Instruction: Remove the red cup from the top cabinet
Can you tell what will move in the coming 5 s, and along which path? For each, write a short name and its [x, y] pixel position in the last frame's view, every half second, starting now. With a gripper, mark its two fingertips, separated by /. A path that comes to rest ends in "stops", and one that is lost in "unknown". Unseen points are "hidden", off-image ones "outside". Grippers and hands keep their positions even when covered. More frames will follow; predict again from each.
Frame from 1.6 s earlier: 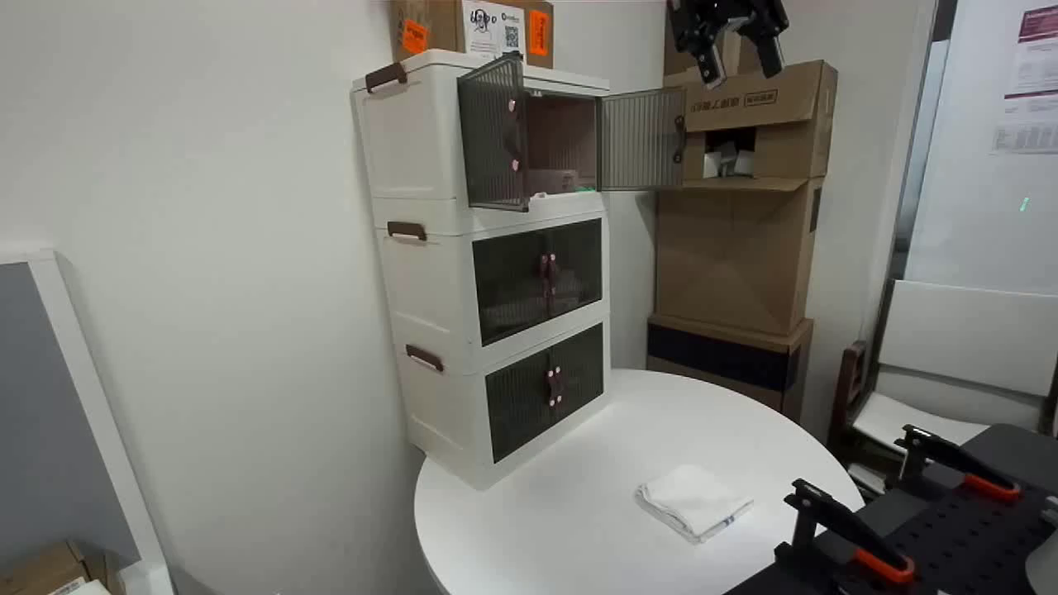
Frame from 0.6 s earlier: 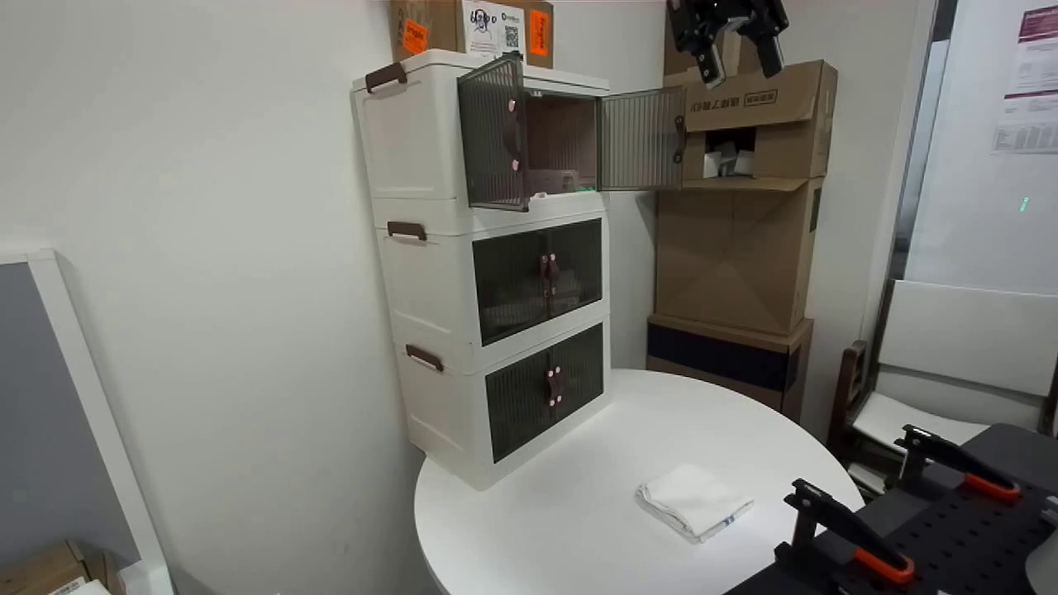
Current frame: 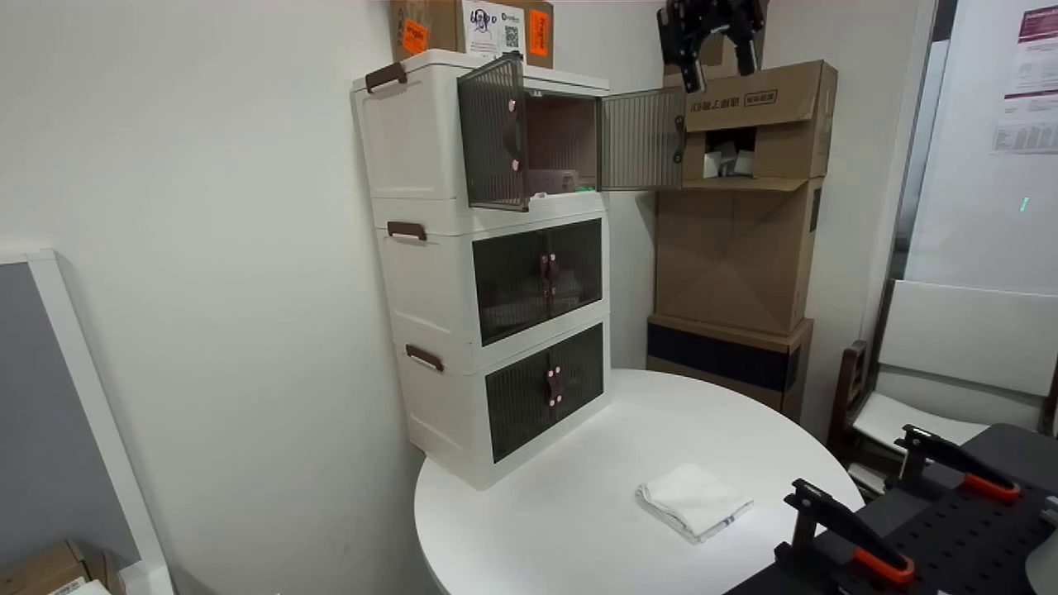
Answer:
gripper: [747, 74]/[700, 96] [700, 96]/[659, 114] [665, 131]/[631, 139] [641, 150]/[609, 155] [610, 156]/[572, 150] [598, 162]/[558, 151] [597, 173]/[557, 163] [586, 173]/[547, 162] [571, 166]/[532, 155] [571, 177]/[533, 166] [566, 189]/[530, 178]

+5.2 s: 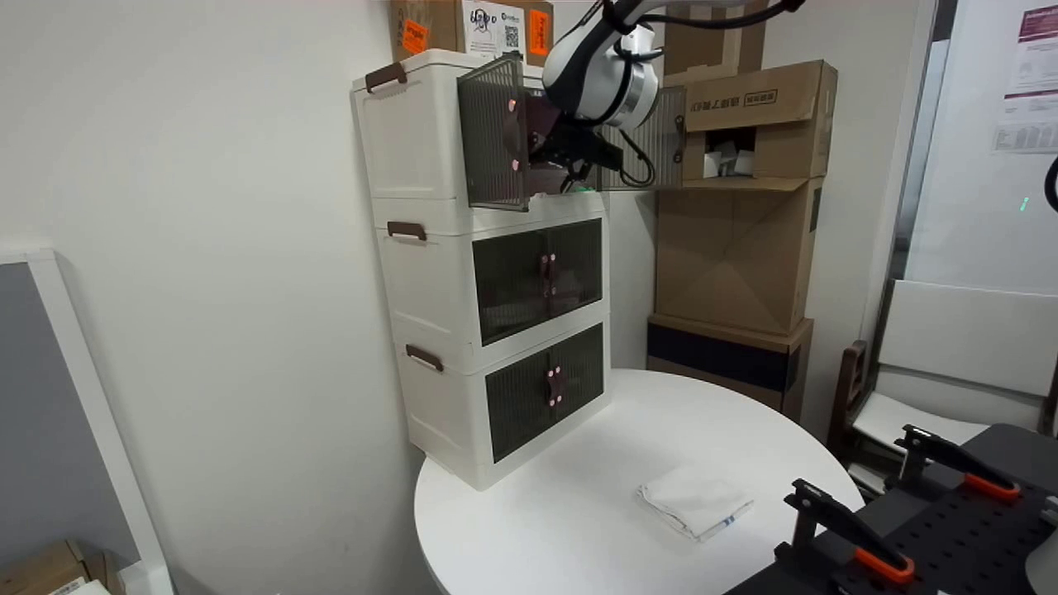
gripper: [559, 190]/[523, 178] [549, 190]/[514, 177] [536, 192]/[515, 185] [523, 189]/[522, 189] [527, 192]/[518, 189] [540, 190]/[512, 182] [538, 187]/[504, 180] [524, 191]/[508, 188] stops

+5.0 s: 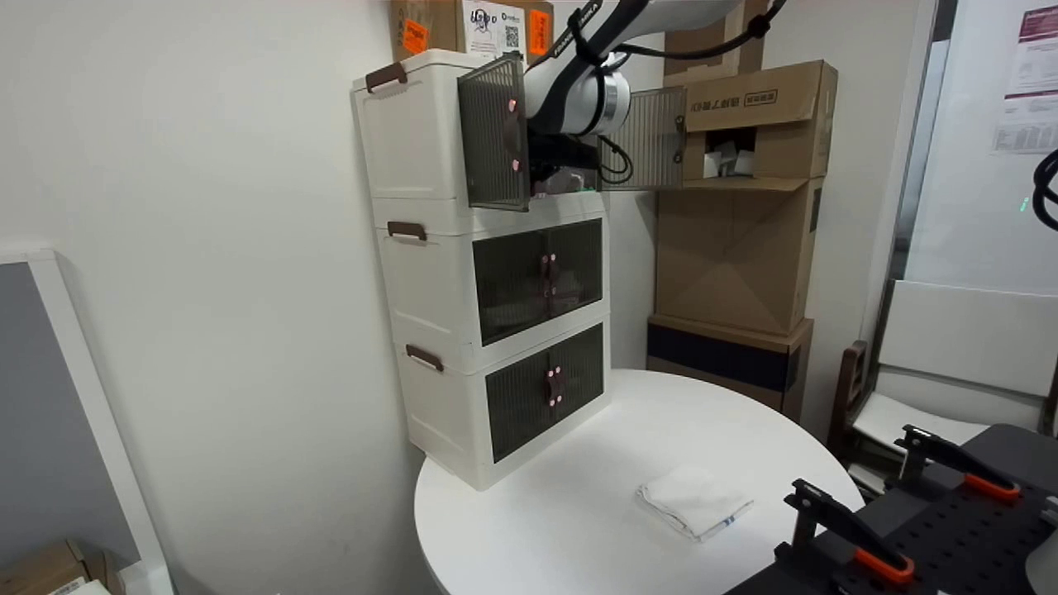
red cup: [522, 185] [527, 180] [546, 178] [567, 177] [592, 182] [612, 217] [613, 265] [634, 306] [650, 325] [661, 344] [654, 362]
gripper: [522, 192]/[516, 191] [531, 187]/[525, 186] [526, 166]/[520, 166] [538, 160]/[532, 160] [603, 177]/[596, 177] [609, 214]/[602, 214] [609, 268]/[602, 268] [625, 306]/[619, 306] [639, 331]/[633, 331] [649, 349]/[643, 349] [642, 369]/[637, 368]

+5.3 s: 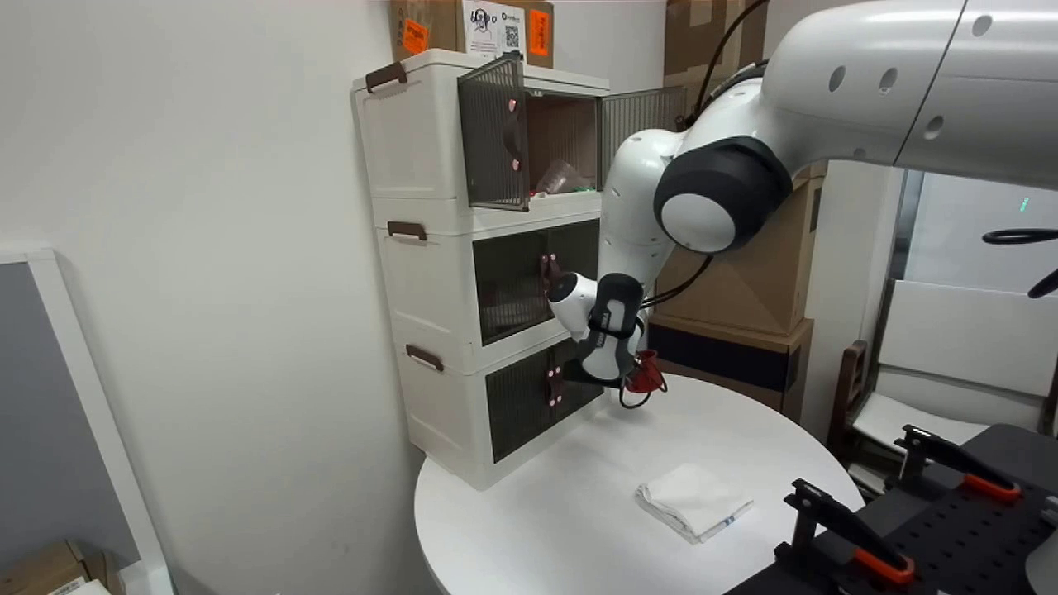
red cup: [645, 372] [632, 387] [618, 403] [615, 415] stops
gripper: [630, 377]/[624, 377] [611, 395]/[606, 394] [607, 408]/[601, 408] [606, 425]/[601, 424] [610, 428]/[594, 427] [606, 413]/[572, 411] [594, 372]/[558, 376] [564, 323]/[526, 325] [592, 291]/[551, 291] [648, 241]/[609, 248] [681, 186]/[645, 195]

